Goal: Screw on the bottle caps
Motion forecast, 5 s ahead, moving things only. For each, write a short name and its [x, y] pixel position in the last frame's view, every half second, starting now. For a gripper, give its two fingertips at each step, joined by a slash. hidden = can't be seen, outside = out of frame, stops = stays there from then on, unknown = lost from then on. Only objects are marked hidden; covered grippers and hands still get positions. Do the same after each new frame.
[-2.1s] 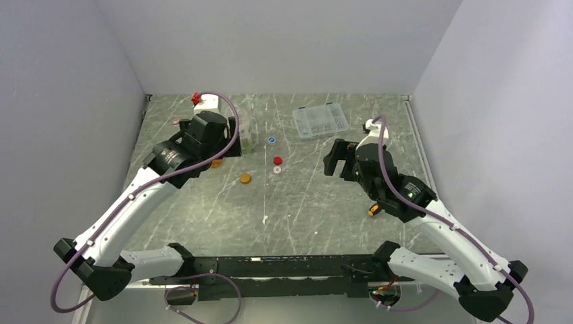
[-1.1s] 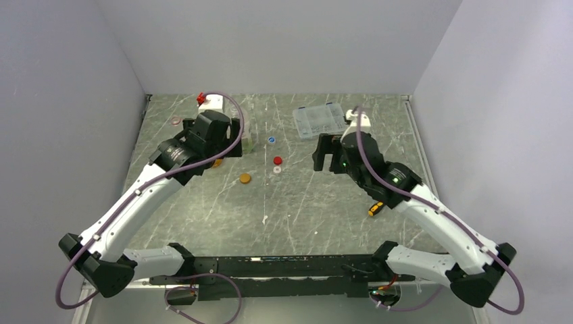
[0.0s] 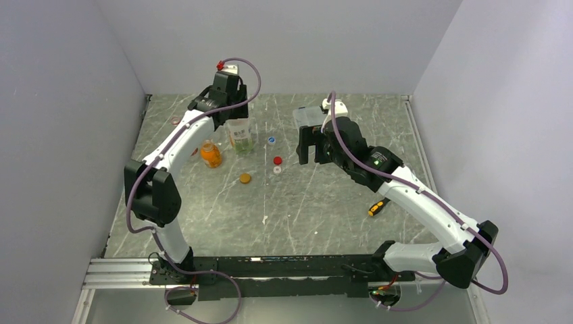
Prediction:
large clear bottle with fruit label: [240, 133] [240, 133] [255, 144] [268, 158] [277, 178] [276, 182] [282, 178] [288, 175] [289, 175] [299, 172] [318, 172]
robot's left gripper: [225, 112]/[243, 111] [230, 108]/[240, 108] [236, 102]/[244, 102] [259, 135]/[264, 139] [267, 148]/[268, 154] [273, 140]/[274, 146] [277, 136]/[277, 143] [278, 133]/[278, 139] [278, 131]/[278, 138] [247, 108]/[268, 118] [243, 137]/[266, 139]
robot's right gripper: [298, 149]/[326, 144] [298, 149]/[326, 144] [292, 150]/[318, 141] [287, 164]/[306, 146] [291, 186]/[293, 164] [287, 191]/[287, 171] [282, 183]/[283, 163] [283, 189]/[279, 168] [281, 182]/[281, 170] [290, 174]/[298, 165] [311, 170]/[326, 166]

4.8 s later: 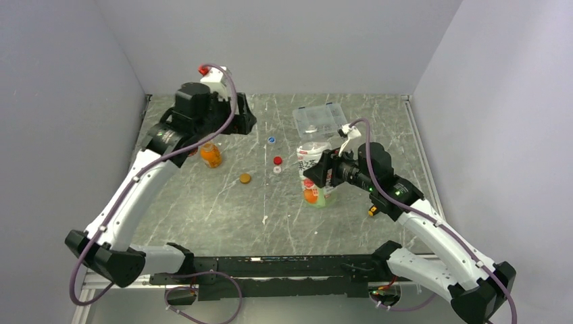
large clear bottle with fruit label: [314, 172] [326, 172] [335, 172] [334, 173] [329, 175] [308, 185] [299, 191] [296, 189] stops
white bottle cap: [278, 170] hidden hidden hidden [278, 161] [274, 132] [276, 142] [275, 151] stops
robot's left gripper: [231, 117]/[256, 120] [257, 162]/[275, 164] [269, 172]/[281, 175] [272, 168]/[281, 169] [277, 159]/[280, 160] [275, 131]/[277, 131] [277, 141]/[279, 140] [276, 149]/[278, 150] stops
robot's right gripper: [305, 172]/[318, 166] [320, 168]/[336, 166] [325, 171]/[341, 169] [327, 171]/[343, 169] [318, 177]/[333, 172] [299, 194]/[309, 184] [292, 197]/[302, 184] stops

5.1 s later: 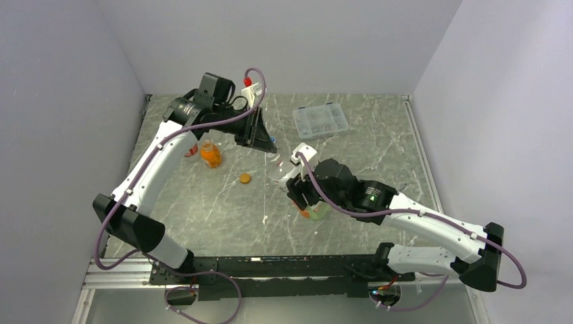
large clear bottle with fruit label: [296, 186] [293, 187] [289, 192] [289, 196] [292, 183] [294, 165] [292, 150] [290, 149] [290, 149] [290, 149] [288, 154]
white bottle cap: [274, 152] [272, 151] [271, 152] [273, 154] [279, 142] [285, 125] [283, 112] [279, 111] hidden hidden hidden
robot's left gripper: [274, 151]/[277, 151] [274, 149]/[276, 149] [275, 148]/[274, 151] [277, 151]/[275, 157] [283, 153]/[275, 171] [266, 130]/[277, 149] [251, 95]/[273, 104] [264, 95]/[285, 99] [271, 102]/[290, 106] [278, 105]/[288, 107] [281, 108]/[288, 111]
robot's right gripper: [288, 193]/[302, 179] [285, 195]/[295, 182] [280, 203]/[282, 188] [283, 208]/[282, 192] [281, 196]/[281, 178] [287, 170]/[297, 153] [283, 157]/[298, 146] [280, 154]/[297, 144] [279, 152]/[296, 142] [279, 152]/[296, 143] [279, 158]/[293, 146]

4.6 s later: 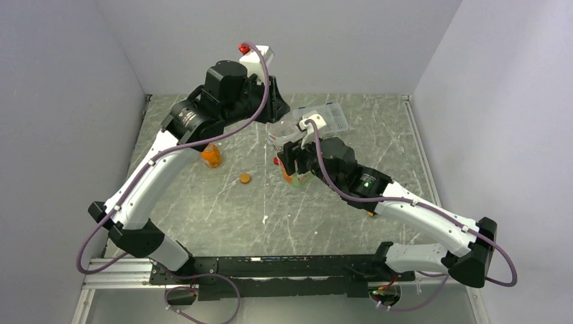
large clear bottle with fruit label: [290, 149] [287, 156] [285, 166] [287, 179] [289, 167] [292, 149] stops
white bottle cap: hidden hidden [280, 119] [278, 134] [279, 124] [284, 105] [283, 102] hidden hidden hidden hidden
robot's left gripper: [280, 106]/[288, 108] [282, 108]/[289, 111] [287, 116]/[290, 123] [289, 132]/[287, 145] [280, 121]/[286, 148] [260, 90]/[278, 104] [262, 92]/[280, 100] [266, 94]/[284, 101] [270, 97]/[285, 103] [276, 100]/[283, 103] [277, 101]/[284, 104]
robot's right gripper: [279, 153]/[296, 143] [279, 160]/[291, 147] [275, 176]/[277, 159] [280, 194]/[275, 174] [281, 177]/[284, 158] [280, 155]/[294, 142] [278, 151]/[294, 141] [277, 152]/[293, 142] stops

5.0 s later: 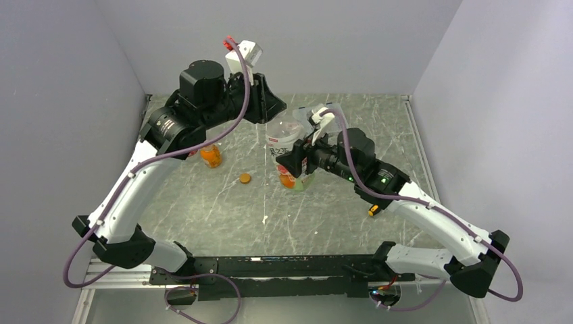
large clear bottle with fruit label: [288, 150] [286, 159] [284, 164] [284, 161] [285, 158] [286, 155] [285, 153] [284, 152] [283, 150] [282, 147] [280, 145]
white bottle cap: hidden hidden hidden [278, 112] hidden hidden hidden hidden [277, 102] stops
robot's left gripper: [278, 101]/[285, 104] [281, 107]/[287, 112] [279, 111]/[283, 117] [276, 106]/[281, 111] [276, 104]/[282, 109] [279, 101]/[284, 106] stops
robot's right gripper: [278, 157]/[292, 145] [277, 168]/[284, 154] [277, 174]/[279, 159] [276, 169]/[281, 155] [276, 167]/[282, 152] [277, 163]/[283, 149] [275, 162]/[282, 148] [275, 162]/[282, 147] [274, 159]/[281, 144] stops

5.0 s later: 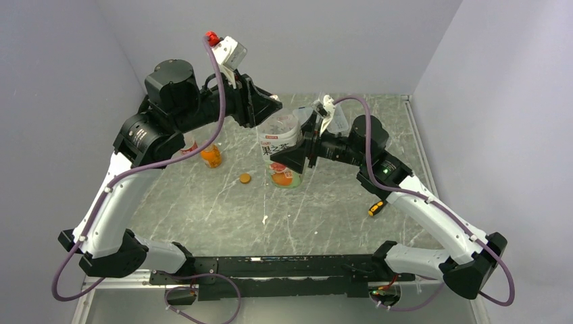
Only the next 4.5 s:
robot's left gripper: [273, 96]/[282, 104] [272, 97]/[282, 105] [270, 95]/[282, 105] [266, 89]/[283, 102] [266, 85]/[284, 97] [261, 82]/[282, 90] [260, 84]/[278, 87] [261, 85]/[278, 88] [264, 87]/[278, 89] [267, 88]/[278, 90]
robot's right gripper: [271, 155]/[278, 140] [270, 155]/[277, 140] [270, 154]/[277, 139] [270, 154]/[277, 139] [270, 154]/[277, 139] [269, 151]/[277, 136] [265, 148]/[277, 133] stops

